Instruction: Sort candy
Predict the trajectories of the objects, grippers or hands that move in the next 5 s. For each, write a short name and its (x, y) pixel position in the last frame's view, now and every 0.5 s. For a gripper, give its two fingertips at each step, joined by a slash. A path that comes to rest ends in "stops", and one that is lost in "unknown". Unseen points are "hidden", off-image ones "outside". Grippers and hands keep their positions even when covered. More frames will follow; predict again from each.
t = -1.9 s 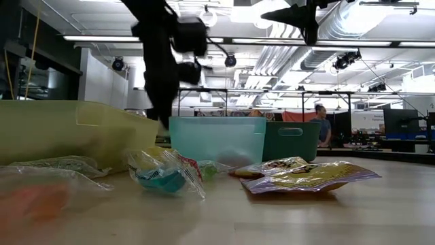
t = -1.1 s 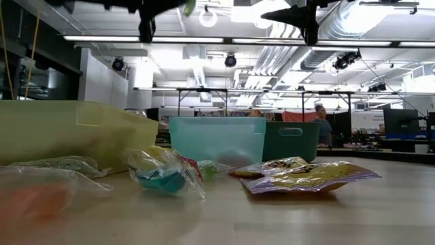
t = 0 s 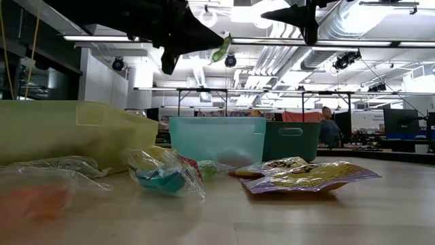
green wrapped candy: (211, 169) (211, 169) (211, 169) (211, 169) (211, 169) (209, 169) (224, 118) (239, 66) (254, 14) hidden hidden
robot's left gripper: (221, 43)/(221, 43) (218, 55)/(221, 39) outside outside outside outside outside stops
robot's right gripper: outside/(259, 15) outside/(259, 15) outside outside/(207, 13) (203, 137)/(185, 129) (212, 185)/(202, 176) (230, 81)/(229, 81) (325, 71)/(325, 71) (252, 14)/(252, 14) (237, 21)/(237, 21) (234, 46)/(234, 48)

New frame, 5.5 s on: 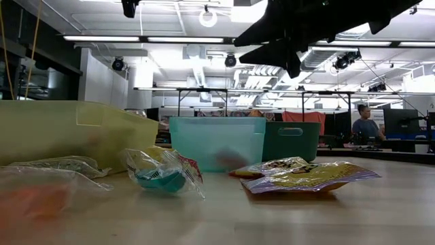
translucent teal bin: (217, 144) (217, 144) (217, 144) (217, 144) (217, 144) (217, 144) (216, 144) (213, 144) (207, 144) (200, 144) (200, 144)
blue wrapped candy: (162, 174) (162, 174) (162, 174) (162, 174) (162, 174) (162, 174) (162, 174) (158, 175) (148, 176) (139, 178) (139, 178)
yellow and red snack packet: (168, 163) (168, 163) (168, 163) (168, 163) (168, 163) (167, 163) (166, 163) (160, 163) (146, 164) (133, 165) (133, 165)
yellow and red snack packet: (270, 168) (270, 168) (270, 168) (270, 168) (270, 168) (271, 169) (273, 169) (277, 170) (283, 171) (290, 172) (290, 172)
green wrapped candy: (56, 169) (56, 169) (56, 169) (56, 169) (56, 169) (56, 169) (56, 169) (53, 170) (45, 172) (37, 174) (37, 174)
robot's left gripper: outside (185, 8)/outside (222, 101)/(227, 95) (240, 126)/(240, 126) (237, 138)/(237, 138) (230, 145)/(230, 145) (228, 152)/(228, 152) (225, 133)/(225, 133) (237, 132)/(237, 132) (241, 140)/(241, 140) (237, 147)/(237, 147)
robot's right gripper: (233, 45)/(239, 60) outside/(253, 13) outside outside/(268, 7) outside/(269, 5) outside/(269, 6) outside/(270, 7) stops

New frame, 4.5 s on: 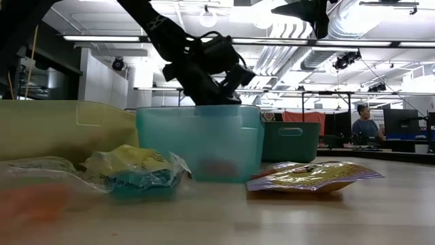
robot's left gripper: (241, 140)/(241, 140) (237, 147)/(237, 147) (230, 158)/(230, 158) (226, 156)/(226, 156) (213, 115)/(213, 115) (197, 48)/(197, 48) (197, 54)/(197, 53) (174, 45)/(174, 34) outside outside outside
robot's right gripper: outside/(270, 10) outside/(270, 10) outside/(271, 11) outside/(271, 11) outside/(270, 9) (254, 43)/(254, 44) (250, 43)/(250, 43) outside outside outside outside

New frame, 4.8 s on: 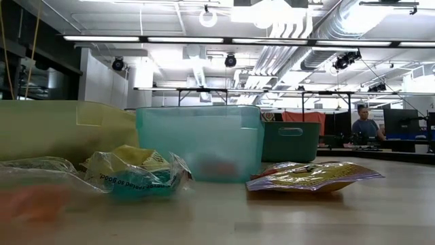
orange wrapped candy: (39, 196) (39, 196) (30, 206) (65, 8) (142, 23) (203, 35) hidden hidden hidden hidden hidden
robot's left gripper: outside (23, 120)/outside (17, 216)/outside outside outside (211, 41)/(211, 39) (207, 47)/(209, 31) outside outside outside outside
robot's right gripper: outside outside outside outside outside outside outside outside (215, 21)/(215, 21) (195, 81)/(196, 82) (197, 131)/(209, 134)

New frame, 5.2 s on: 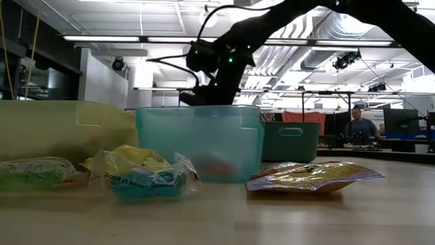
red wrapped candy: hidden hidden hidden (188, 89) (212, 76) (232, 63) (215, 83) (211, 161) stops
robot's left gripper: outside outside outside outside outside outside outside outside outside outside (10, 8)/outside
robot's right gripper: (199, 141)/(212, 143) (204, 148)/(216, 149) (207, 162)/(214, 161) (197, 106)/(197, 106) (239, 103)/(239, 103) (238, 58)/(238, 58) (224, 71)/(224, 76) (197, 4)/(206, 39) outside/(272, 25) outside/(355, 30) (362, 17)/(359, 46)

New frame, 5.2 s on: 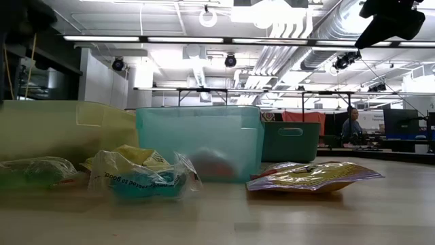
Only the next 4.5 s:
green wrapped candy: (37, 174) (30, 176) hidden hidden hidden (198, 18) hidden hidden hidden hidden
robot's left gripper: outside (35, 161)/outside outside outside outside (195, 12)/(195, 11) (194, 28)/(193, 5) outside (182, 7)/outside (172, 19)/(174, 2)
robot's right gripper: (362, 18)/(359, 46) (362, 19)/(360, 47) (361, 15)/(359, 45) outside outside outside outside outside outside outside/(177, 32)

